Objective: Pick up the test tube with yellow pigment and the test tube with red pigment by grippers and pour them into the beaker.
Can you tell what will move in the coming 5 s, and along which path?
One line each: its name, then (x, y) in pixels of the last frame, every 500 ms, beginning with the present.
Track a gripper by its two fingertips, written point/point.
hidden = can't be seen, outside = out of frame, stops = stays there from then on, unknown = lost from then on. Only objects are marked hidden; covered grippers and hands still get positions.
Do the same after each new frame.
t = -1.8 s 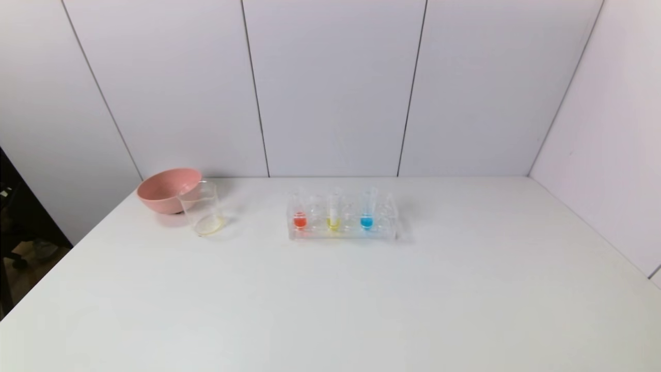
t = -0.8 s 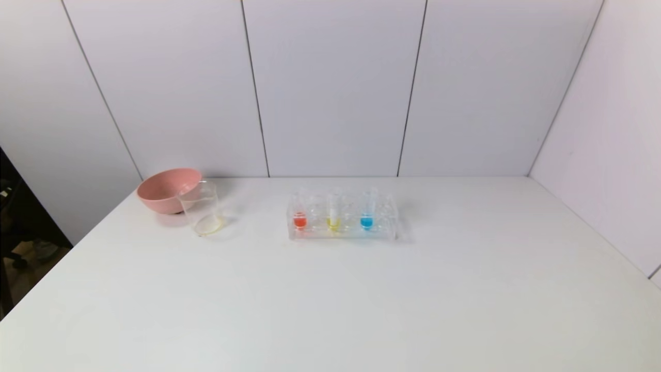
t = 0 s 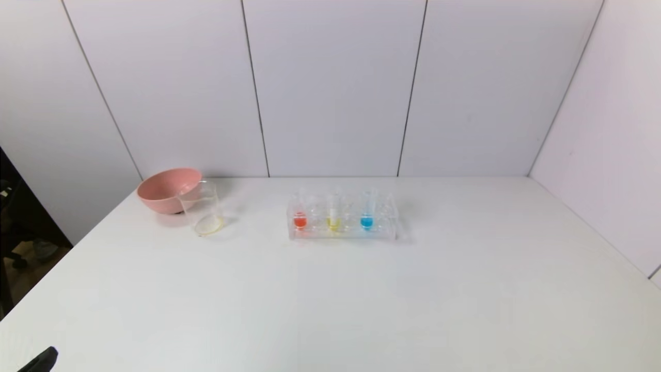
test tube with red pigment: (299, 210) (299, 210) (299, 210) (299, 210) (299, 210) (299, 210) hidden hidden hidden (303, 162) (264, 155)
robot's left gripper: outside/(42, 347) (106, 252)/(157, 280) (210, 224)/(256, 246) (254, 199)/(302, 210) (266, 197)/(313, 202) (275, 197)/(320, 200) (278, 197)/(319, 198) (294, 196)/(306, 196) (297, 191)/(306, 191) (296, 153)/(307, 154) (269, 139)/(280, 140)

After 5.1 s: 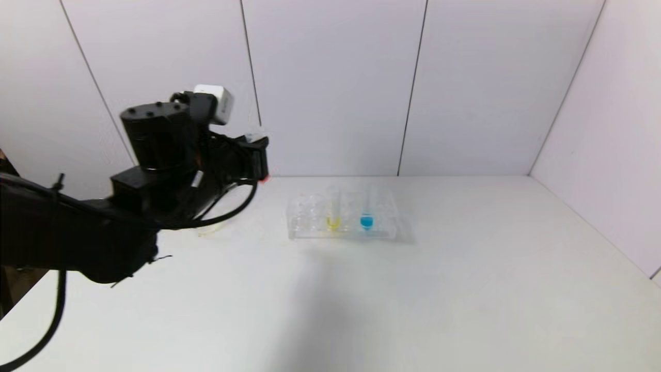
test tube with red pigment: (258, 154) (170, 162) (159, 162) (152, 162) (159, 176) (157, 188) (150, 186) (151, 184) stops
robot's left gripper: (259, 138)/(270, 140) (157, 144)/(165, 145) (139, 145)/(145, 148) (151, 141)/(155, 144) (166, 163)/(170, 168) (167, 174)/(170, 181) stops

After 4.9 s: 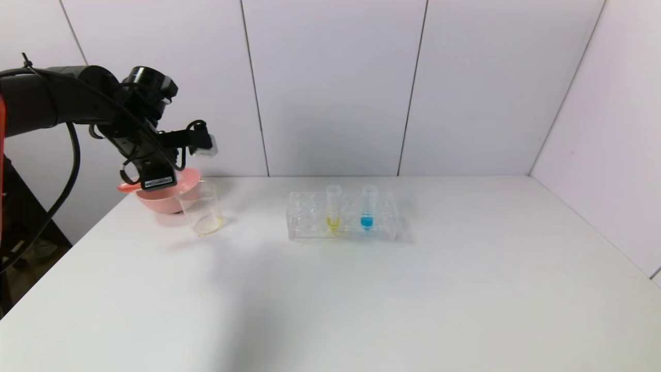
test tube with red pigment: (152, 181) (151, 181) (152, 180) (152, 179) (153, 179) (150, 182) (136, 184) (138, 178) (145, 169) (152, 160) (159, 163)
robot's left gripper: (166, 170)/(168, 179) (167, 172)/(169, 181) (167, 173)/(168, 182) (166, 173)/(167, 182) (162, 172)/(163, 182) (167, 172)/(169, 181) (142, 162)/(151, 166) (123, 143)/(134, 142) (125, 135)/(135, 133) (138, 145)/(147, 143) (146, 150)/(156, 148)

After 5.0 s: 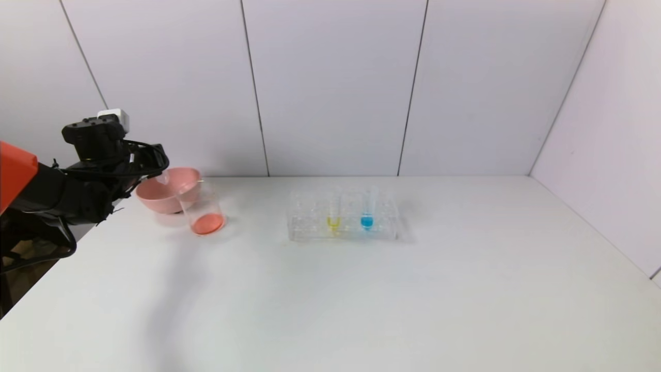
test tube with red pigment: (159, 163) (160, 163) (170, 184) (175, 192) (175, 192) hidden (175, 192) stops
robot's left gripper: (146, 150)/(156, 148) (146, 150)/(155, 148) (135, 150)/(166, 146) (127, 150)/(172, 144) (163, 169)/(198, 173) (229, 198)/(273, 215) (275, 211)/(329, 222) (304, 215)/(354, 217) (311, 197)/(357, 198) (313, 187)/(357, 188) (315, 190)/(354, 191)

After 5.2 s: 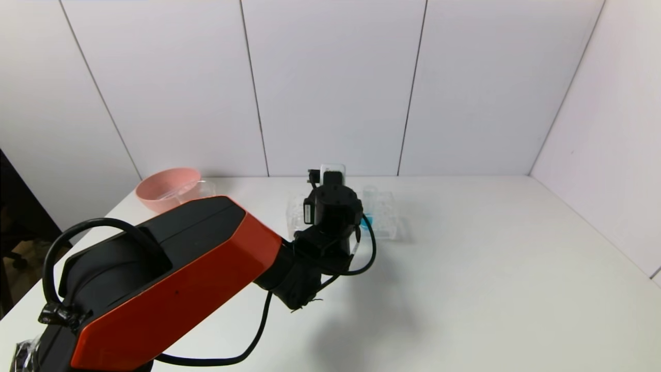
test tube with yellow pigment: hidden hidden hidden hidden hidden (239, 186) (188, 188) (150, 188) (139, 185) stops
robot's left gripper: (319, 190)/(349, 191) (328, 190)/(339, 190) (330, 174)/(341, 175) (330, 149)/(342, 150) (318, 150)/(330, 152) (258, 154)/(269, 156) (190, 168)/(198, 171) (144, 155)/(151, 158) (150, 166)/(155, 170) (156, 165)/(161, 170) (162, 174)/(166, 180)

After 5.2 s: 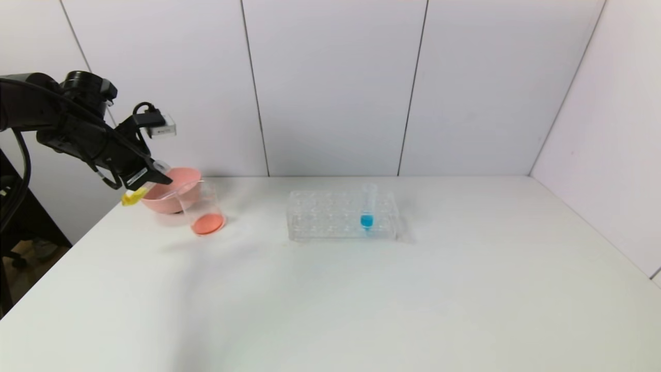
test tube with yellow pigment: (146, 185) (153, 177) (153, 183) (153, 184) (153, 185) (152, 185) (150, 185) (148, 183) (143, 184) (136, 185) (132, 186)
robot's left gripper: (163, 171)/(167, 179) (172, 165)/(176, 173) (173, 172)/(176, 181) (168, 173)/(170, 182) (169, 176)/(172, 186) (168, 181)/(170, 191) (169, 181)/(169, 192) (167, 179)/(167, 190) (162, 165)/(168, 174) (149, 156)/(160, 160) (118, 162)/(131, 161)

